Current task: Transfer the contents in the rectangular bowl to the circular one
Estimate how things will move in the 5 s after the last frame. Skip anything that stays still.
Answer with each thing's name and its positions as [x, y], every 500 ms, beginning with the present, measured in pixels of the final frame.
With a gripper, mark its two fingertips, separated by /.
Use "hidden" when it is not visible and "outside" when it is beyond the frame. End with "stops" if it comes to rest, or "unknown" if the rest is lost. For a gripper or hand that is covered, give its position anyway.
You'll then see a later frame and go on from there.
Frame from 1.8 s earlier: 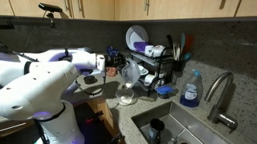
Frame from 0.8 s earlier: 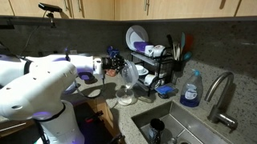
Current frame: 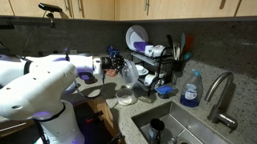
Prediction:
clear rectangular plastic container: [130, 74] [129, 73] [130, 73] [130, 74] [130, 74] [130, 74] [131, 73] [133, 72] [135, 70] [134, 70] [132, 72]
gripper: [129, 63]/[129, 62] [129, 62]/[129, 61] [130, 62]/[130, 61] [130, 62]/[130, 62] [130, 63]/[130, 62] [130, 63]/[130, 62] [131, 63]/[130, 62] [133, 60]/[133, 59] [136, 57]/[136, 56] [136, 59]/[136, 58] [136, 61]/[136, 61]

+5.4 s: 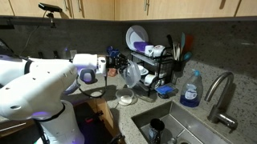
clear rectangular plastic container: [131, 74] [131, 75] [131, 75] [130, 76] [132, 71] [131, 69] [130, 71] [130, 72] [131, 72] [134, 71] [137, 70]
gripper: [132, 63]/[132, 62] [132, 63]/[131, 63] [131, 65]/[131, 64] [131, 65]/[130, 64] [131, 60]/[131, 59] [131, 57]/[131, 56] [130, 61]/[130, 60] [131, 62]/[131, 62] [134, 61]/[134, 61] [137, 61]/[137, 60] [142, 61]/[142, 60]

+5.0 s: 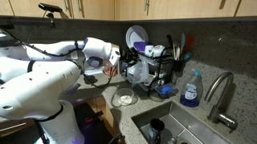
clear rectangular plastic container: [137, 70] [137, 71] [134, 72] [131, 72] [127, 72] [123, 72] [117, 73] [113, 74] [108, 74] [105, 75] [104, 78]
gripper: [142, 61]/[142, 60] [143, 61]/[143, 61] [140, 62]/[140, 62] [137, 64]/[137, 63] [133, 64]/[133, 63] [128, 64]/[128, 63] [123, 65]/[123, 64] [118, 66]/[118, 66] [114, 67]/[114, 67] [110, 69]/[110, 68] [109, 71]/[109, 71]

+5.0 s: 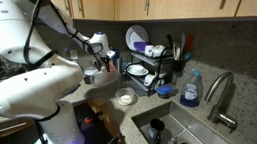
clear rectangular plastic container: [104, 78] [107, 80] [108, 82] [109, 84] [108, 85] stops
gripper: [109, 71]/[109, 71] [111, 74]/[111, 73] [113, 76]/[112, 76] [113, 78]/[113, 78] [112, 80]/[112, 79] [112, 81]/[111, 81] [112, 81]/[111, 81] [113, 81]/[112, 80] [115, 80]/[112, 77] [116, 75]/[113, 72] [114, 73]/[111, 69]

